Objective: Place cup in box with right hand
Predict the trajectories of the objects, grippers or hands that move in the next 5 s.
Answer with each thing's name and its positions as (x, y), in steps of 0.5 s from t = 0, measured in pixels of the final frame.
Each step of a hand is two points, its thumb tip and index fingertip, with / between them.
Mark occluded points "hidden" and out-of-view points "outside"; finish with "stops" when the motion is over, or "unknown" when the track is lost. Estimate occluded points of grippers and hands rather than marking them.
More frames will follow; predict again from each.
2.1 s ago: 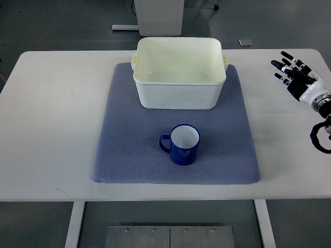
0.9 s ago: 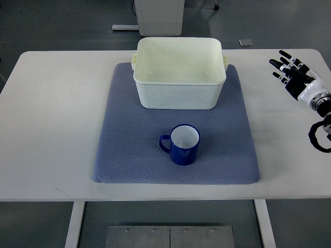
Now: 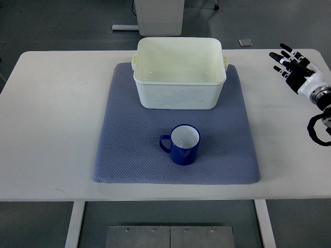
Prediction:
right robot hand: (269, 54)/(280, 44) (273, 52)/(284, 42) (279, 46)/(291, 36) (284, 48)/(296, 34) (282, 69)/(292, 45) (298, 83)/(307, 50) (273, 122)/(276, 85) (247, 143)/(247, 107) (234, 149)/(233, 114) (223, 153)/(222, 118) (208, 157)/(207, 122)

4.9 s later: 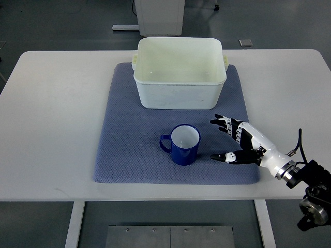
blue mug: (183, 145) (183, 145) (183, 145) (183, 145) (183, 145) (183, 144) (182, 143) (181, 141) (185, 137) (193, 122) (203, 95)
right robot hand: (210, 157)/(210, 122) (196, 159)/(196, 124) (191, 159)/(191, 124) (185, 158)/(185, 123) (181, 159)/(181, 124) (177, 160)/(179, 126) (174, 155)/(178, 126) (173, 151)/(177, 125) (176, 146)/(180, 119) (184, 132)/(187, 103) (193, 105)/(201, 75)

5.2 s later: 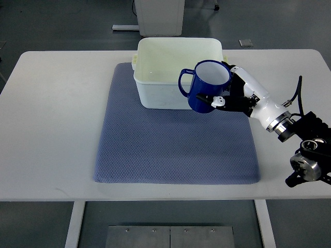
blue mug: (207, 86) (193, 56) (170, 46) (171, 40) (178, 34) (186, 36) (189, 42) (188, 55) (176, 76) (160, 87) (159, 91)
right robot hand: (197, 96)/(206, 66) (181, 64)/(194, 33) (158, 53)/(168, 25) (159, 45)/(169, 20) (166, 38)/(177, 16) (175, 39)/(185, 19) (177, 45)/(188, 24) (178, 50)/(187, 27) (180, 52)/(187, 26) (194, 40)/(202, 14) (220, 26)/(231, 3)

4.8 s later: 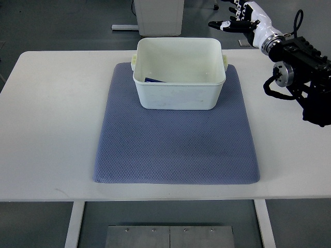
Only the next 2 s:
right robot hand: (208, 24)/(218, 0) (239, 30)/(252, 7) (249, 40)/(262, 22) (259, 44)/(272, 32) (265, 49)/(276, 41)

